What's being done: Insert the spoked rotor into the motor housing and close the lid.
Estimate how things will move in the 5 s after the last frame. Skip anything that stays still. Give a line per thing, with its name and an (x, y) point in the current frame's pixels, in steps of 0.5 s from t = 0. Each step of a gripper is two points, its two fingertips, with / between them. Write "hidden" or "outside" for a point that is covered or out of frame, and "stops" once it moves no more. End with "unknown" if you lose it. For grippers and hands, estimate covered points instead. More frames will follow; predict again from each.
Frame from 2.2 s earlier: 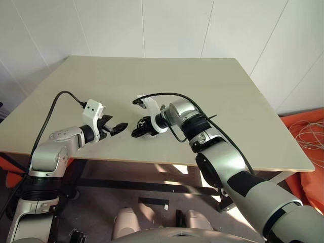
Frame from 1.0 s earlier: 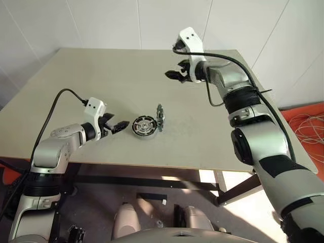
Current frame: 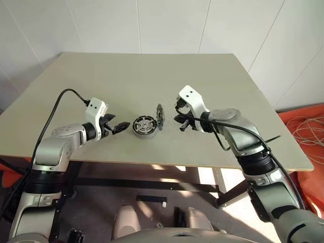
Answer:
silver hinged lid: (160, 117) (155, 115) (148, 118) (145, 125) stops
left gripper: (130, 123)/(116, 115) (130, 123)/(115, 115) (128, 123)/(113, 115) (121, 126)/(107, 121) (120, 126)/(108, 122) (119, 125)/(111, 122) (118, 124)/(114, 122) stops
right gripper: (174, 118)/(178, 115) (158, 117)/(163, 114) (144, 116)/(148, 114) (146, 120)/(149, 118) (146, 120)/(150, 117) (145, 121)/(150, 116) (144, 123)/(149, 115) (138, 127)/(145, 118) (134, 128)/(144, 116) (136, 131)/(146, 117) (135, 131)/(145, 117)

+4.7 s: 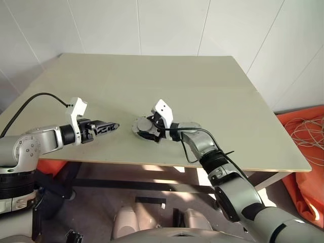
left gripper: (119, 125)/(115, 123) (118, 127)/(114, 125) (116, 130)/(112, 128) (116, 130)/(112, 128) (117, 129)/(113, 127) (117, 128)/(113, 126) (116, 128)/(112, 126) (115, 127)/(111, 125) (124, 129)/(120, 127) (132, 127)/(128, 126) (139, 125)/(135, 123)
right gripper: (137, 133)/(147, 117) (136, 129)/(145, 116) stops

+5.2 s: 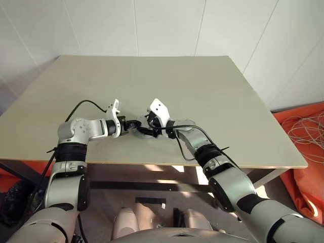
right gripper: (137, 128)/(144, 116) (137, 128)/(145, 116) (137, 129)/(145, 117) (137, 131)/(147, 117) (140, 121)/(149, 109) (147, 105)/(158, 100) (157, 101)/(163, 99) (165, 114)/(170, 113) (163, 119)/(167, 119) (157, 121)/(163, 123) (154, 122)/(160, 125)

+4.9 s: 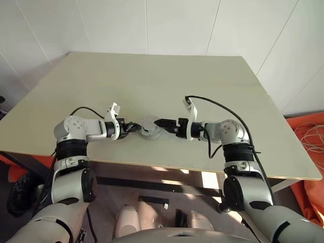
silver motor housing: (150, 129) (150, 128) (150, 128) (149, 128) (149, 128) (148, 127) (148, 122) (150, 109) (149, 96) (147, 93) (142, 94)
silver hinged lid: (150, 126) (150, 125) (150, 125) (149, 125) (149, 125) (148, 124) (148, 119) (150, 106) (149, 92) (147, 90) (142, 90)
left gripper: (141, 127)/(139, 126) (141, 127)/(138, 125) (140, 127)/(138, 125) (139, 127)/(137, 125) (139, 127)/(136, 125) (137, 126)/(134, 124) (135, 122)/(133, 122) (135, 115)/(132, 115) (130, 105)/(127, 107) (134, 100)/(131, 105) (134, 85)/(135, 100)
right gripper: (154, 122)/(160, 125) (153, 122)/(160, 126) (152, 122)/(159, 126) (151, 121)/(158, 127) (145, 120)/(155, 129) (146, 120)/(153, 128) (149, 115)/(154, 123) (153, 102)/(155, 111) (154, 89)/(155, 99) (152, 86)/(153, 97) (147, 86)/(149, 97)

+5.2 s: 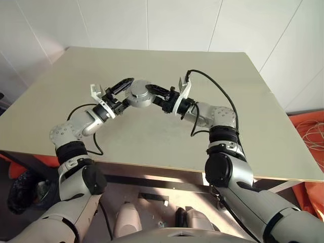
silver motor housing: (140, 94) (140, 97) (143, 96) (143, 96) (135, 98) (115, 103) (111, 111) (107, 118) (111, 119) stops
silver hinged lid: (140, 91) (140, 93) (143, 92) (143, 92) (135, 95) (115, 100) (111, 108) (107, 116) (111, 117) stops
left gripper: (134, 78)/(136, 99) (142, 83)/(140, 102) (140, 90)/(140, 100) (140, 90)/(140, 100) (133, 93)/(132, 102) (114, 97)/(114, 107) (114, 107)/(111, 116) (113, 117)/(108, 126) (132, 126)/(121, 128) (139, 113)/(124, 104) (141, 113)/(126, 103)
right gripper: (145, 86)/(148, 98) (144, 89)/(147, 100) (148, 88)/(150, 99) (149, 87)/(152, 99) (156, 84)/(160, 97) (163, 84)/(168, 97) (163, 85)/(168, 99) (163, 87)/(169, 100) (165, 92)/(172, 101) (169, 110)/(180, 105) (169, 116)/(179, 106)

